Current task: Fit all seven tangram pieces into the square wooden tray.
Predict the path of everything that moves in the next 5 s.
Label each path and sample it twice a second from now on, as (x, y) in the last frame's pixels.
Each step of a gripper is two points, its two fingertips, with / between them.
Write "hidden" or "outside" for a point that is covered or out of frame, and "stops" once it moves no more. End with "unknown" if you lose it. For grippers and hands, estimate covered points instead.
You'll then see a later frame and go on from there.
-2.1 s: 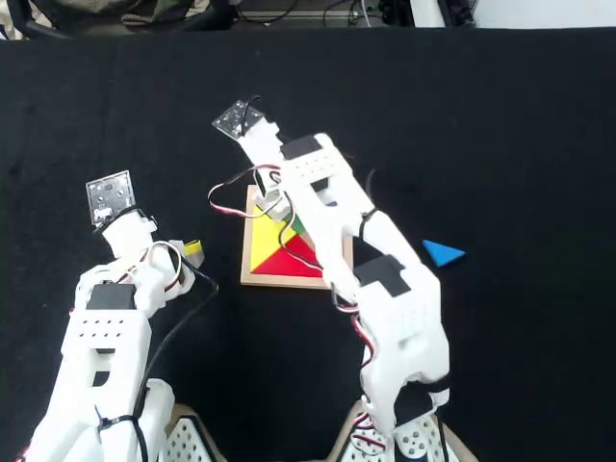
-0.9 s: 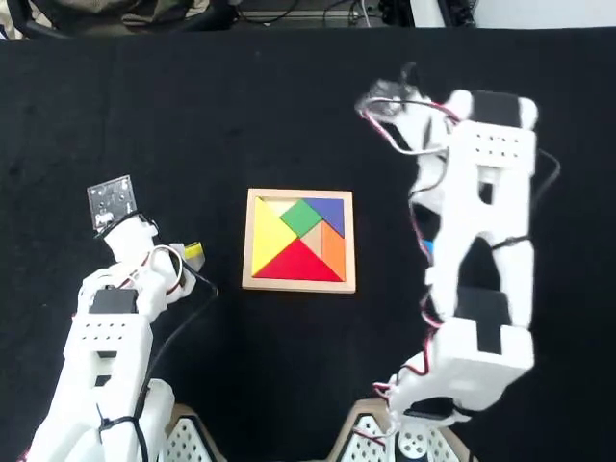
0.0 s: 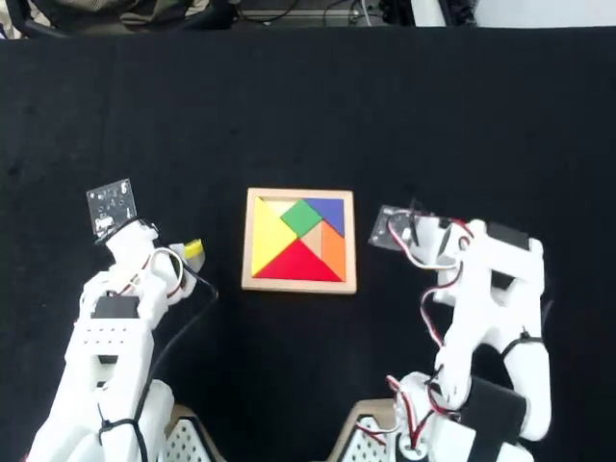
small blue triangle: hidden (443, 252) (443, 252) (443, 252) (442, 250) (436, 246) hidden hidden hidden (278, 204) (278, 204)
right gripper: (443, 272)/(449, 253) (440, 262)/(447, 242) (440, 264)/(447, 242) (439, 262)/(445, 244) (439, 259)/(444, 244) (433, 255)/(438, 241) (372, 230)/(374, 216) (298, 214)/(299, 199) (280, 212)/(280, 197) (281, 208)/(281, 191) (354, 188)/(364, 172)

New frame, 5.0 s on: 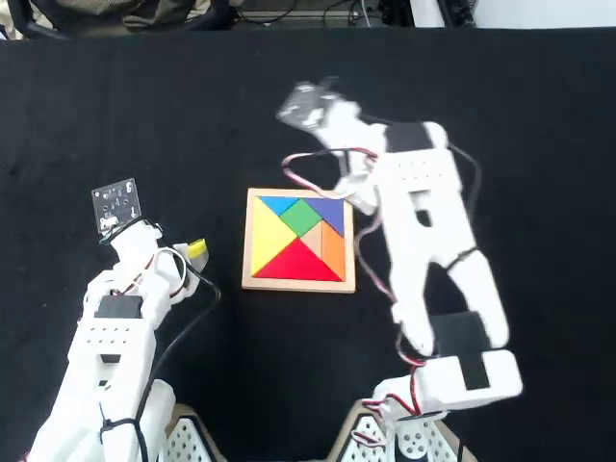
left gripper: (184, 268)/(199, 256) (221, 253)/(242, 246) (225, 246)/(244, 243) (172, 206)/(187, 204) (119, 166)/(131, 165) (85, 191)/(93, 191) (82, 185)/(90, 184) (128, 230)/(136, 228) (143, 292)/(151, 291) (151, 311)/(159, 311) (152, 313)/(160, 313)
right gripper: (361, 187)/(372, 170) (362, 218)/(379, 206) (352, 222)/(370, 210) (384, 201)/(398, 193) (416, 180)/(427, 175) (449, 204)/(459, 202) (458, 191)/(467, 191) (437, 226)/(445, 225) (424, 290)/(432, 290) (409, 310)/(418, 309) (406, 312)/(415, 311)

